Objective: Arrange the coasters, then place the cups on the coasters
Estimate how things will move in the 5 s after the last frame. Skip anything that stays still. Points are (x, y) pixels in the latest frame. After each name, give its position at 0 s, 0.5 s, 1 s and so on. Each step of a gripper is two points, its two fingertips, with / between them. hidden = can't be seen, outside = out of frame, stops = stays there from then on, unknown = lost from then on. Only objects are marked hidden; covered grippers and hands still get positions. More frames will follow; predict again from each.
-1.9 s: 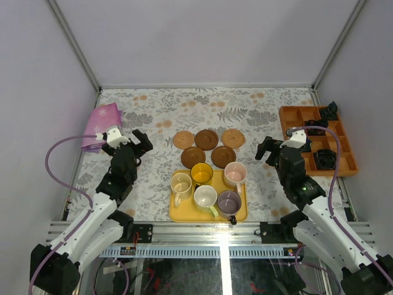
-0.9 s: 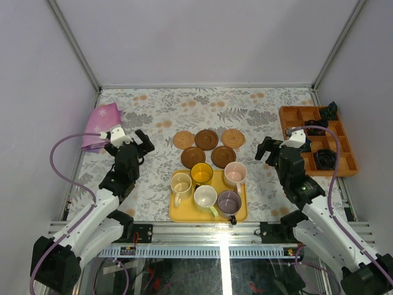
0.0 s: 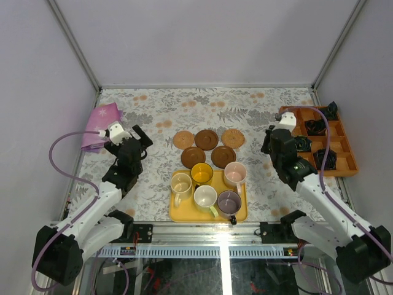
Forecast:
light woven coaster: (183, 140) (183, 140) (183, 140) (183, 140) (183, 140) (183, 140) (178, 136) (170, 127) (167, 120) (170, 120) (172, 120)
dark wooden coaster: (223, 157) (223, 157) (223, 157) (223, 157) (226, 157) (231, 157) (248, 153) (263, 139) (259, 120) stops
robot's left gripper: (125, 143)/(143, 132) (133, 128)/(149, 119) (157, 117)/(164, 115) (169, 130)/(173, 129) (176, 139)/(179, 139) (180, 144)/(183, 144) (179, 140)/(182, 139) (166, 129)/(169, 128) (165, 122)/(168, 121) (169, 123)/(172, 122) (171, 123)/(174, 122)
robot's right gripper: (266, 137)/(267, 137) (262, 98)/(262, 98) (241, 119)/(241, 119) (227, 145)/(227, 145) (227, 153)/(227, 153) (230, 156)/(230, 156) (253, 155)/(253, 155) (266, 135)/(266, 135) (259, 117)/(259, 117) (256, 120)/(256, 120) (255, 122)/(255, 122)

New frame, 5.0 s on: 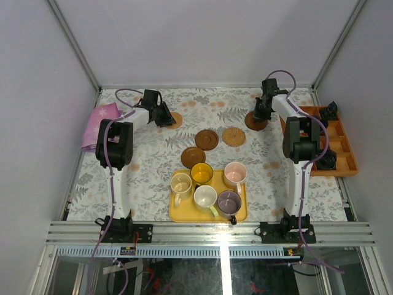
dark wooden coaster: (206, 140) (206, 140) (206, 140) (206, 140) (206, 140) (205, 130) (204, 126) stops
light woven coaster: (233, 137) (233, 137) (233, 137) (233, 136) (232, 135) (232, 128) (233, 123) stops
robot's left gripper: (171, 123)/(174, 121) (172, 110)/(176, 108) (202, 125)/(206, 124) (203, 132)/(206, 132) (204, 136)/(207, 136) (203, 126)/(206, 125) (202, 122)/(206, 121) (203, 122)/(207, 121) (194, 122)/(195, 122) (191, 148)/(191, 148) (188, 151)/(188, 151)
robot's right gripper: (255, 122)/(255, 122) (255, 106)/(255, 106) (240, 124)/(240, 124) (235, 132)/(235, 132) (233, 134)/(233, 134) (231, 124)/(231, 124) (234, 122)/(234, 122) (235, 121)/(235, 121) (236, 114)/(236, 114) (237, 110)/(237, 110) (237, 111)/(237, 111)

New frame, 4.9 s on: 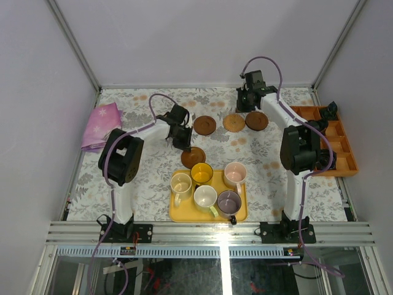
light woven coaster: hidden (173, 120) (173, 120) (173, 120) (173, 120) (173, 120) (173, 120) (179, 120) (182, 119) stops
dark wooden coaster: (193, 157) (176, 146) (161, 141) (154, 136) (151, 130) (151, 124) (152, 122) (158, 123) (160, 123) stops
robot's left gripper: (188, 151)/(189, 151) (168, 143)/(168, 142) (151, 139)/(151, 139) (145, 131)/(145, 131) (146, 125)/(147, 125) (148, 114)/(148, 114) (155, 116)/(155, 116) (163, 119)/(163, 119) (165, 121)/(166, 121) (174, 119)/(174, 119) (180, 110)/(180, 110)
robot's right gripper: (237, 111)/(237, 111) (237, 113)/(237, 113) (237, 114)/(237, 114) (225, 104)/(225, 104) (204, 110)/(204, 110) (205, 121)/(205, 121) (203, 117)/(203, 117) (203, 117)/(203, 117) (199, 109)/(199, 109) (205, 120)/(205, 120) (210, 105)/(210, 105)

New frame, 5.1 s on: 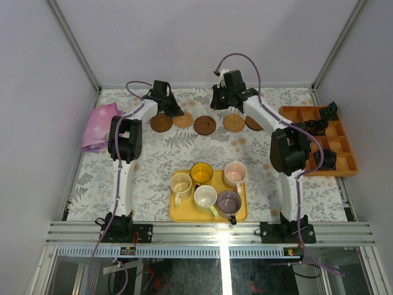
light woven coaster: (183, 119) (181, 127) stops
dark wooden coaster: (161, 123) (160, 123) (160, 123) (160, 123) (160, 123) (159, 125) (157, 128) stops
robot's left gripper: (180, 113)/(181, 113) (179, 124)/(179, 123) (180, 122)/(180, 122) (175, 115)/(175, 115) (156, 115)/(156, 114) (156, 122)/(156, 122) (153, 131)/(154, 131) (154, 122)/(155, 122) (157, 118)/(157, 118) (157, 113)/(157, 113) (158, 114)/(158, 113)
robot's right gripper: (211, 107)/(211, 107) (211, 107)/(211, 107) (211, 108)/(211, 108) (212, 108)/(212, 108) (212, 110)/(212, 110) (213, 112)/(213, 112) (213, 112)/(213, 112) (214, 113)/(214, 113) (210, 122)/(210, 122) (207, 124)/(207, 124) (207, 129)/(207, 129)

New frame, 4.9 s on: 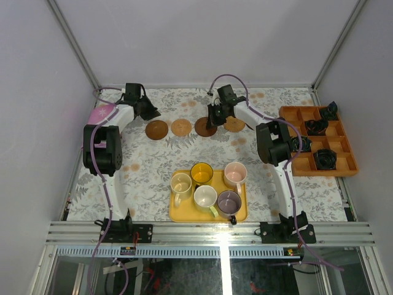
robot's right gripper: (207, 128)/(207, 128) (208, 127)/(208, 127) (217, 111)/(217, 111) (235, 115)/(235, 115) (234, 123)/(234, 123) (235, 127)/(235, 127) (238, 120)/(238, 120) (257, 117)/(257, 117) (258, 119)/(258, 119) (259, 123)/(259, 123) (261, 126)/(261, 126)

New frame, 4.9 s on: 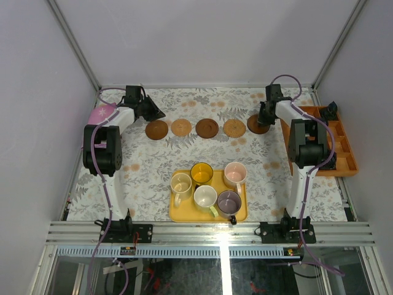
robot's left gripper: (163, 115)/(164, 114) (163, 115)/(164, 114) (163, 115)/(164, 114) (163, 113)/(164, 113) (161, 110)/(164, 109) (153, 107)/(165, 100) (147, 101)/(161, 96) (151, 101)/(164, 95) (153, 104)/(167, 99) (154, 110)/(168, 104) (154, 111)/(167, 105)
robot's right gripper: (260, 126)/(260, 126) (263, 130)/(263, 130) (263, 130)/(263, 130) (263, 128)/(263, 128) (262, 124)/(262, 124) (263, 94)/(280, 98) (269, 87)/(286, 94) (271, 103)/(276, 105) (263, 144)/(268, 145) (265, 147)/(270, 148) (268, 144)/(273, 145)

